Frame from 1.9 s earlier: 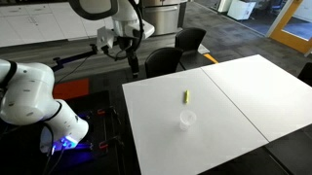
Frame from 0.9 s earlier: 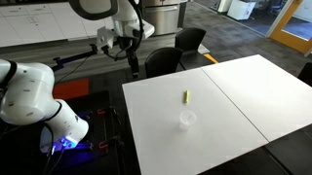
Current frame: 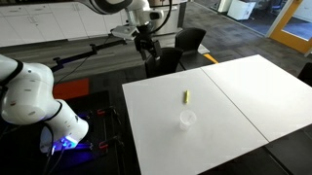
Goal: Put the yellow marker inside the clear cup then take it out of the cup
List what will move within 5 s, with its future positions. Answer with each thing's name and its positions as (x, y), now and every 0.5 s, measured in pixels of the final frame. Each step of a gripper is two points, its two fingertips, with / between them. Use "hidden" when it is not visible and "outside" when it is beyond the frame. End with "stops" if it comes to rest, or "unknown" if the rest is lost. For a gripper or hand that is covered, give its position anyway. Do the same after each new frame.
gripper: (157, 64)/(146, 60) (174, 58)/(158, 57) (178, 64)/(163, 63) (177, 69)/(162, 67) (182, 69)/(168, 68) (191, 72)/(177, 72) (193, 80)/(180, 79) (191, 87)/(179, 86) (192, 91)/(180, 89) (193, 92)/(181, 90) (193, 94)/(181, 92)

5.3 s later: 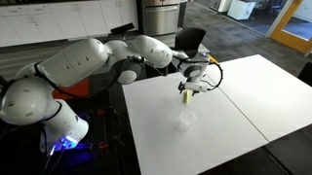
yellow marker: (187, 97) (187, 97) (186, 97) (186, 96) (187, 94) (188, 94) (189, 94) (189, 96) (189, 100) (190, 103) (191, 106)
gripper: (192, 95)/(181, 93) (192, 96)/(181, 94) (189, 97)/(181, 96) (187, 97)/(184, 96) (190, 92)/(187, 92) (191, 86)/(188, 86) (190, 92)/(187, 92) (190, 94)/(187, 93) (195, 98)/(192, 99) (192, 104)/(189, 104) (195, 105)/(191, 105)

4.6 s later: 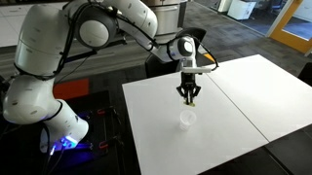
yellow marker: (189, 104) (192, 107) (193, 111) (192, 114) (190, 117) (188, 121) stops
gripper: (191, 104)/(188, 105) (195, 106)/(192, 106) (195, 112)/(191, 112) (195, 114)/(192, 114) (192, 115)/(189, 116) (194, 115)/(186, 116) (200, 109)/(186, 111) (200, 100)/(185, 102) (196, 93)/(180, 94) (190, 87)/(174, 84) (185, 90)/(171, 83)

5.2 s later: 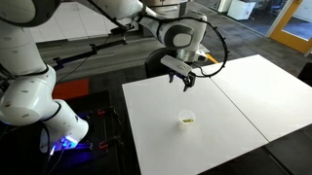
gripper: (185, 90)/(172, 83) (192, 92)/(175, 87) (202, 93)/(180, 93) (216, 103)/(196, 108) (223, 102)/(211, 115) (221, 102)/(211, 114) (215, 105)/(205, 117) (205, 104)/(196, 115) (198, 105)/(189, 115) (196, 106)/(187, 116) (192, 111)/(187, 118)

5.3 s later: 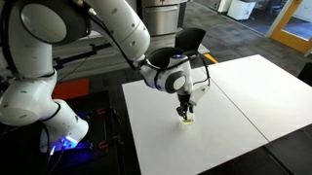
yellow marker: (188, 121) (188, 121) (188, 121) (188, 121) (189, 121) (189, 121) (188, 121) (188, 120) (187, 119) (186, 117) (188, 109)
gripper: (191, 112)/(186, 118) (191, 113)/(185, 120) (191, 113)/(186, 119) (192, 113)/(187, 119) (193, 114)/(189, 120) (193, 115)/(189, 121) (193, 117)/(188, 122) (191, 119)/(189, 121) (190, 118)/(189, 120) (189, 115)/(188, 117) (192, 108)/(190, 110)

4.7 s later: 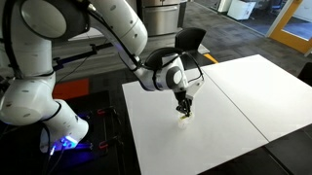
yellow marker: (186, 116) (188, 106) (191, 96) (188, 88) (179, 84) (173, 82) (167, 85) (162, 90) (162, 94) (163, 97) (164, 100)
gripper: (190, 113)/(188, 116) (194, 103)/(192, 106) (197, 90)/(195, 93) (193, 83)/(192, 86) (184, 80)/(184, 83) (179, 78)/(179, 80) (171, 81)/(171, 83) (167, 88)/(167, 90) (167, 92)/(168, 93) (167, 92)/(168, 95) (168, 88)/(171, 95)

